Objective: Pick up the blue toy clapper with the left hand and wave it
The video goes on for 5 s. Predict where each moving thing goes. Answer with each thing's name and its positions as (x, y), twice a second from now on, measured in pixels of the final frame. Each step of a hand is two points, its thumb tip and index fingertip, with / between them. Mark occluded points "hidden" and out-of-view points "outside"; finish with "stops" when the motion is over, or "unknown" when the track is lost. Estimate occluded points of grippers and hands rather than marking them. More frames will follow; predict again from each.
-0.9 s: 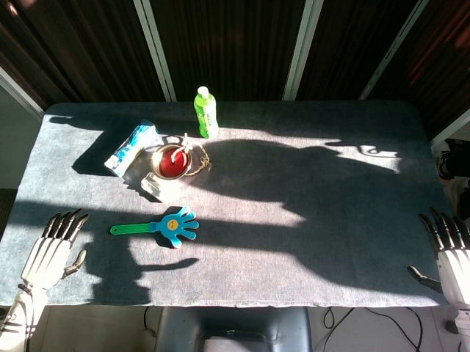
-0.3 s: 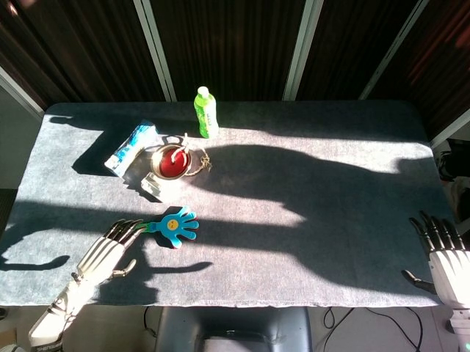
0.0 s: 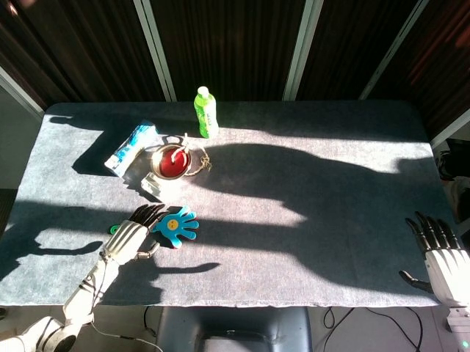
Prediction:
blue hand-shaped toy clapper: (161, 227) (161, 227) (161, 227) (160, 227) (161, 226) (164, 225) (162, 212) (141, 193) (156, 214) (147, 199) (117, 180)
left robot hand: (158, 244)/(168, 212) (156, 235)/(162, 211) (151, 236)/(154, 214) (153, 235)/(156, 215) (155, 232)/(159, 216) (160, 231)/(164, 218) (153, 224)/(157, 208) (136, 214)/(140, 199) (150, 224)/(154, 210) (139, 214)/(143, 199) (111, 201)/(117, 192)

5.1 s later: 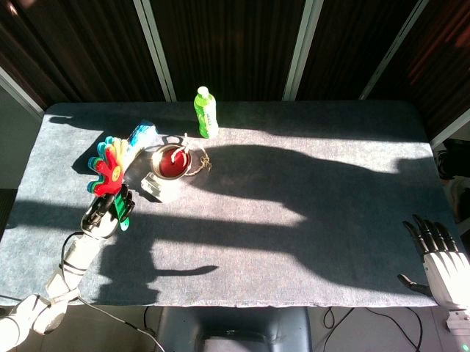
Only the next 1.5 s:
blue hand-shaped toy clapper: (112, 177) (164, 210) (167, 215) (165, 218)
left robot hand: (106, 199)/(112, 191) (152, 218)/(157, 205) (159, 221)/(164, 208) (160, 222)/(165, 191)

